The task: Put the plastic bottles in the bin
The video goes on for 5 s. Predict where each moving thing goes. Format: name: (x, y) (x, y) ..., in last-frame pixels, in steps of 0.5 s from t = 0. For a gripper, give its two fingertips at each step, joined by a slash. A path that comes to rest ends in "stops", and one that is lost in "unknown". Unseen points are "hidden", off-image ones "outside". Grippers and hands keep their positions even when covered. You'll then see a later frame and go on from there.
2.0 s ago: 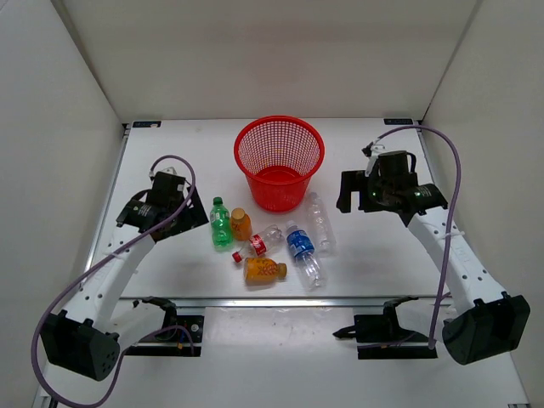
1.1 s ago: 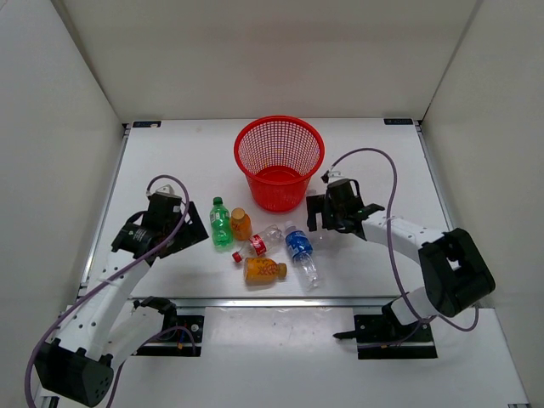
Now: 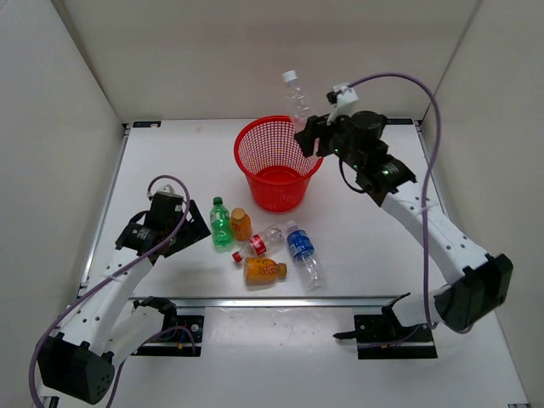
clear unlabeled bottle: (301, 113) (276, 163) (274, 164) stops
green bottle: (221, 224) (221, 224) (221, 224) (230, 173) (241, 117) (279, 153) (294, 173) stops
blue-label water bottle: (305, 255) (305, 255) (305, 255) (305, 255) (305, 255) (304, 255) (305, 254) (317, 245) (319, 193) (281, 123) (283, 157)
robot's left gripper: (182, 245)/(208, 232) (190, 239)/(215, 224) (204, 226)/(227, 213) (206, 224)/(224, 214) (225, 118)/(245, 108) (270, 132)/(298, 124) (223, 170)/(252, 163) (193, 250)/(217, 237) (190, 252)/(215, 239) (191, 249)/(217, 238) (211, 235)/(238, 231)
robot's right gripper: (298, 135)/(316, 128) (279, 145)/(308, 132) (355, 170)/(388, 172) (366, 191)/(398, 196) (355, 219)/(386, 223) (326, 237)/(354, 228) (298, 252)/(322, 237) (304, 250)/(320, 242) (346, 177)/(367, 175) (267, 133)/(284, 123) (268, 144)/(296, 130)

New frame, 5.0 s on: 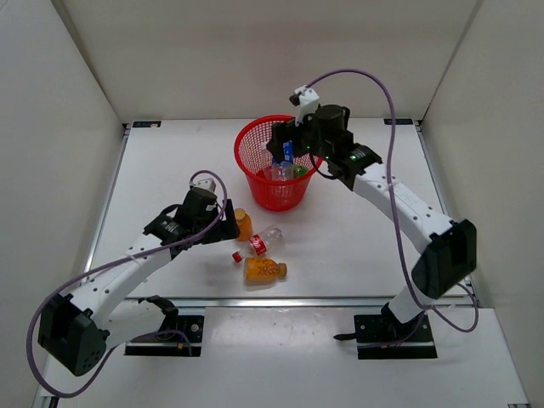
small orange juice bottle: (241, 224) (241, 224) (237, 211) (230, 159) (245, 153) (266, 177) stops
patterned orange juice bottle: (264, 270) (264, 270) (264, 270) (264, 270) (264, 270) (264, 270) (264, 270) (263, 267) (263, 264) (266, 256) (268, 238)
red-label cola bottle: (259, 243) (259, 243) (259, 243) (259, 243) (259, 243) (259, 243) (259, 243) (254, 236) (248, 227) (242, 218) (242, 218)
robot's left gripper: (211, 235)/(238, 231) (224, 225)/(252, 225) (227, 219)/(248, 219) (215, 165)/(239, 161) (248, 133)/(272, 132) (231, 136)/(264, 133) (182, 231)/(212, 223) (174, 254)/(202, 242) (187, 242)/(216, 234) (184, 226)/(212, 219) (185, 216)/(213, 209)
robot's right gripper: (268, 144)/(296, 130) (337, 160)/(368, 157) (363, 176)/(394, 178) (364, 196)/(396, 198) (337, 223)/(367, 217) (313, 245)/(339, 229) (274, 280)/(284, 252) (262, 277)/(271, 254) (274, 258)/(281, 245) (263, 271)/(273, 243) (256, 266)/(261, 248)

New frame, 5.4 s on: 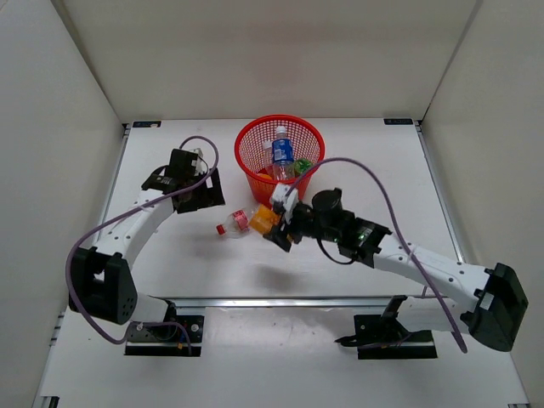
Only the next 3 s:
patterned orange juice bottle: (270, 224) (279, 160) (297, 159) (305, 162) stops
red-label cola bottle: (242, 218) (242, 219) (243, 218) (236, 206) (213, 164) (251, 160) (265, 158)
robot's left gripper: (197, 208)/(223, 202) (220, 209)/(245, 208) (229, 226)/(253, 228) (231, 226)/(249, 227) (203, 165)/(223, 160) (246, 150)/(273, 143) (215, 161)/(244, 153)
robot's right gripper: (264, 233)/(273, 212) (274, 145)/(289, 131) (275, 154)/(300, 136) (313, 164)/(343, 150) (354, 179)/(387, 174) (358, 182)/(392, 178) (365, 192)/(399, 192)

